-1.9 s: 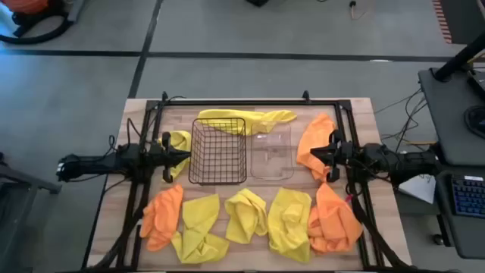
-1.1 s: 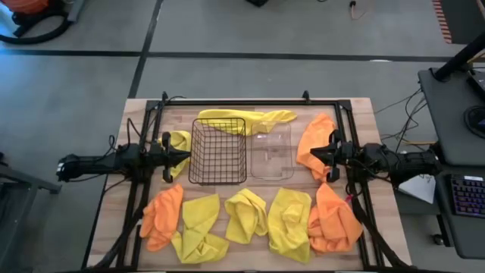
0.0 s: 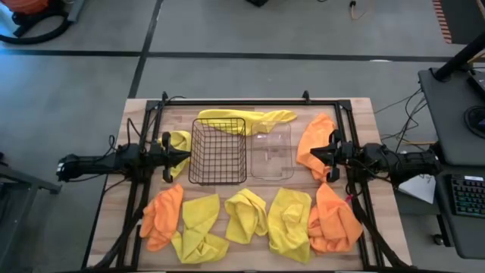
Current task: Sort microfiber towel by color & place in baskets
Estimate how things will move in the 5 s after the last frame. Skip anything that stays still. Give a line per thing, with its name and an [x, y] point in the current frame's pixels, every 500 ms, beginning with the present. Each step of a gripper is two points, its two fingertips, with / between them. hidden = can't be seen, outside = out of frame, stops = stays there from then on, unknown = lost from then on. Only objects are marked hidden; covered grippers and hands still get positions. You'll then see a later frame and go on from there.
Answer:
orange microfiber towel: [161, 217] [161, 217] [161, 217] [161, 217] [161, 217] [161, 217] [161, 217] [161, 217] [161, 215] [174, 181] [184, 151]
robot's left gripper: [192, 154]/[192, 154] [187, 149]/[187, 149] [178, 151]/[178, 151] [175, 155]/[175, 155] [171, 184]/[171, 184] [167, 201]/[168, 202] [165, 199]/[174, 203] [169, 203]/[174, 205] [168, 203]/[168, 204] [172, 171]/[172, 171] [177, 140]/[177, 140]

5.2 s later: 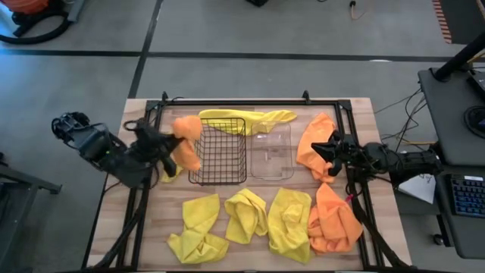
orange microfiber towel: [186, 143] [210, 144] [216, 149] [218, 153] [221, 155] [224, 157] stops
robot's left gripper: [186, 135]/[186, 135] [211, 137]/[211, 137] [215, 142]/[216, 142] [213, 144]/[216, 149] [211, 151]/[216, 160] [212, 170]/[214, 179] stops
robot's right gripper: [310, 146]/[310, 145] [314, 141]/[314, 141] [306, 142]/[306, 141] [299, 142]/[299, 141] [290, 135]/[291, 134] [300, 145]/[301, 145] [318, 154]/[321, 150] [314, 185]/[319, 179] [307, 211]/[306, 202] [296, 220]/[295, 210] [293, 216]/[293, 216]

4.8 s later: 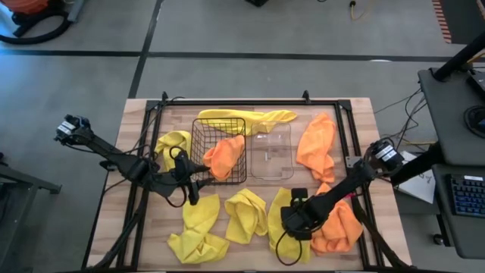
yellow microfiber towel: [289, 224] [289, 223] [275, 189] [269, 137] [267, 135] [266, 149] [266, 155] stops
robot's left gripper: [210, 169]/[214, 178] [209, 166]/[213, 175] [208, 159]/[211, 169] [193, 138]/[199, 148] [191, 139]/[197, 147] [191, 139]/[197, 147] [192, 141]/[198, 149] [193, 144]/[199, 151] [176, 138]/[180, 141] [167, 142]/[170, 144] [172, 147]/[176, 149]
robot's right gripper: [295, 217]/[294, 213] [291, 212]/[291, 212] [287, 180]/[287, 180] [284, 126]/[285, 126] [269, 135]/[269, 135] [264, 144]/[265, 141] [272, 140]/[276, 133] [276, 138]/[280, 129] [276, 146]/[280, 138] stops

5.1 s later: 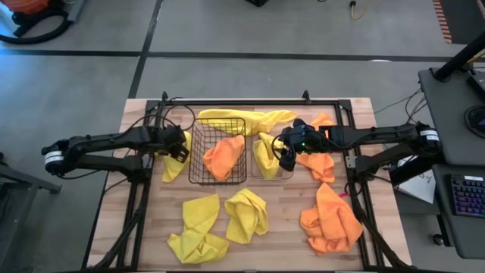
yellow microfiber towel: [174, 153] [174, 153] [176, 154] [175, 151] [180, 124] [202, 130] [226, 151] [236, 156] [242, 156] [253, 153] [263, 150]
robot's left gripper: [172, 147]/[177, 150] [173, 146]/[182, 151] [173, 146]/[181, 151] [177, 148]/[177, 148] [173, 117]/[173, 117] [193, 118]/[193, 118] [219, 140]/[219, 140] [235, 148]/[235, 148] [244, 150]/[244, 150] [231, 145]/[235, 152] [220, 142]/[224, 151]
robot's right gripper: [275, 149]/[278, 140] [274, 148]/[278, 140] [274, 148]/[278, 140] [274, 148]/[278, 140] [272, 147]/[276, 139] [260, 146]/[262, 136] [252, 151]/[253, 138] [243, 155]/[245, 137] [242, 152]/[242, 144] [254, 145]/[254, 145] [277, 132]/[277, 131]

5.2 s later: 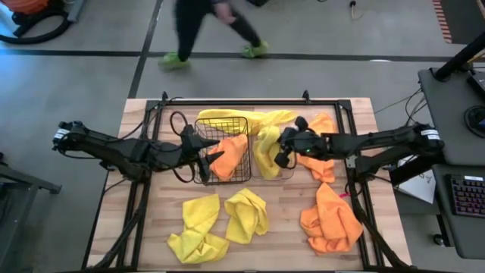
robot's left gripper: [220, 142]/[224, 151] [220, 145]/[224, 154] [218, 147]/[223, 156] [218, 147]/[222, 156] [218, 148]/[223, 157] [218, 149]/[222, 157] [213, 167]/[216, 176] [201, 210]/[204, 218] [200, 223]/[203, 231] [200, 227]/[202, 236] [200, 226]/[203, 235]
robot's right gripper: [272, 136]/[273, 136] [265, 142]/[265, 142] [264, 144]/[266, 140] [269, 144]/[275, 135] [260, 137]/[260, 136] [257, 139]/[257, 139] [271, 136]/[271, 136] [276, 149]/[276, 149] [287, 182]/[287, 182] [317, 181]/[317, 181] [320, 175]/[327, 170]

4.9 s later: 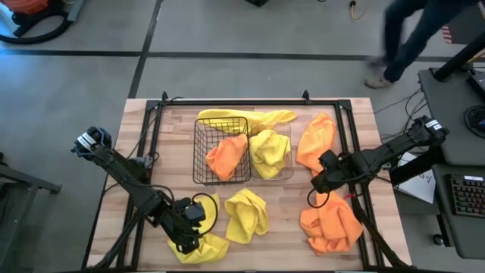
orange microfiber towel: [317, 147] [317, 147] [317, 147] [318, 146] [297, 141] [276, 136] [251, 144] [232, 150] [234, 149] [236, 149] [238, 149]
robot's left gripper: [200, 227]/[202, 236] [203, 222]/[205, 231] [204, 222]/[207, 231] [207, 218]/[209, 227] [211, 205]/[213, 215] [210, 187]/[213, 197] [202, 167]/[206, 177] [200, 163]/[204, 173] [199, 164]/[203, 173] [206, 174]/[210, 184] [228, 181]/[232, 191]
robot's right gripper: [321, 175]/[327, 171] [318, 170]/[327, 165] [315, 171]/[323, 166] [317, 170]/[317, 170] [307, 139]/[307, 139] [283, 121]/[283, 121] [250, 132]/[250, 132] [231, 131]/[231, 131] [242, 142]/[246, 133] [249, 156]/[253, 143] [265, 164]/[267, 149]

